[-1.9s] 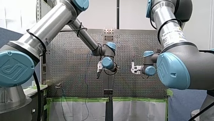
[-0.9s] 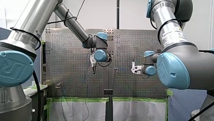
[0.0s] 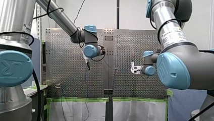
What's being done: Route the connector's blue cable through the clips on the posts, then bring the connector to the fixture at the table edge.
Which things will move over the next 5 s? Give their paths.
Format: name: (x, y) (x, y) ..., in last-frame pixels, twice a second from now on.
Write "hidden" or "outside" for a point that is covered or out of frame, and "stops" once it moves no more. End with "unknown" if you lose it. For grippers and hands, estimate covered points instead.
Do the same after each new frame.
blue cable with connector: (89, 81) (89, 81) (90, 81) (91, 80) (93, 79) (95, 78) (96, 77) (97, 77) stops
robot's left gripper: (103, 51) (98, 54) (94, 62) (89, 69) (90, 67) (90, 67) (90, 67) (89, 67) stops
robot's right gripper: (138, 69) (138, 69) (138, 68) (142, 63) (145, 55) (153, 49) (160, 50) stops

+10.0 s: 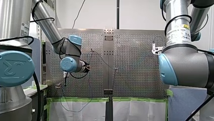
robot's right gripper: (158, 51) (158, 51) (159, 51) (159, 51) (161, 51) (162, 51) (164, 51) (164, 52) (158, 51) (151, 55) (145, 60)

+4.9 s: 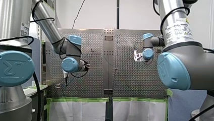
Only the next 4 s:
robot's left gripper: (86, 66) (85, 65) (84, 64) (81, 65) stops
robot's right gripper: (146, 58) (140, 65) (131, 66) (122, 66) stops

